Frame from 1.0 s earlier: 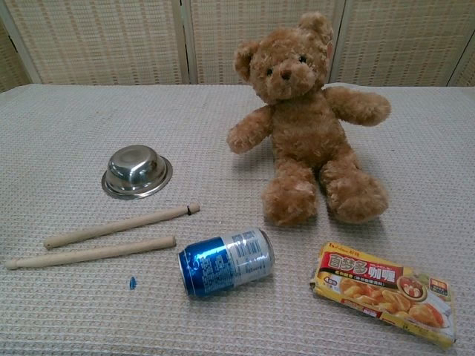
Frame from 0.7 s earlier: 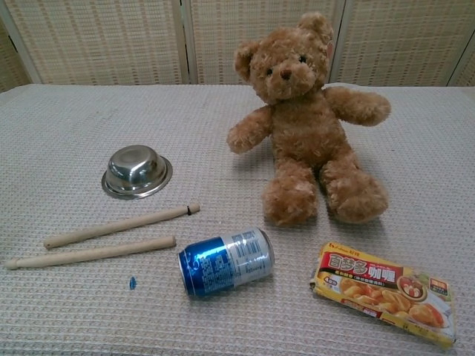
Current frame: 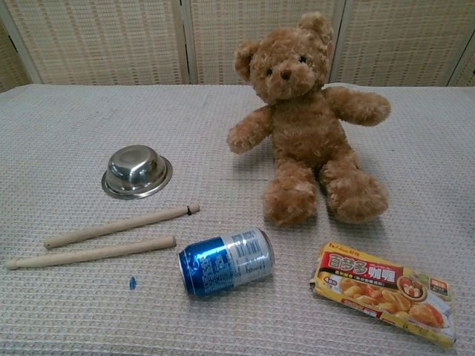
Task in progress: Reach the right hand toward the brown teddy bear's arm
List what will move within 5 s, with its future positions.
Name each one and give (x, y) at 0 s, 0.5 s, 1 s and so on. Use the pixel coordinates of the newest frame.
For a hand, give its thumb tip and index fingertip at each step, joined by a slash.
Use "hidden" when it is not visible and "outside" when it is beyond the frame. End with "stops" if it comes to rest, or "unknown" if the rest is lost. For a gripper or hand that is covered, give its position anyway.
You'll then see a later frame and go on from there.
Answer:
right robot hand: outside (424, 145)/(399, 91) (387, 154)/(363, 105) (376, 136)/(357, 91) (372, 126)/(360, 94) (368, 125)/(358, 95) (373, 116)/(364, 89) (373, 126)/(364, 98) (373, 133)/(364, 104) (372, 129)/(363, 100) (376, 131)/(366, 102)

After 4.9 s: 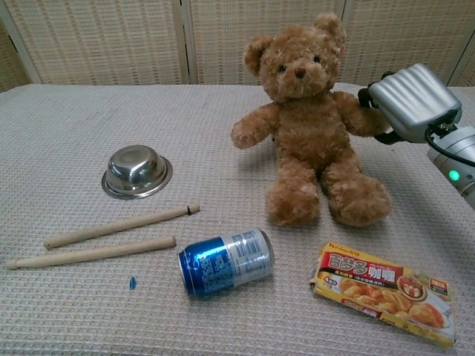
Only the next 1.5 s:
right robot hand: (375, 136)/(365, 107) (379, 111)/(370, 82) (376, 124)/(361, 85) (402, 135)/(382, 70)

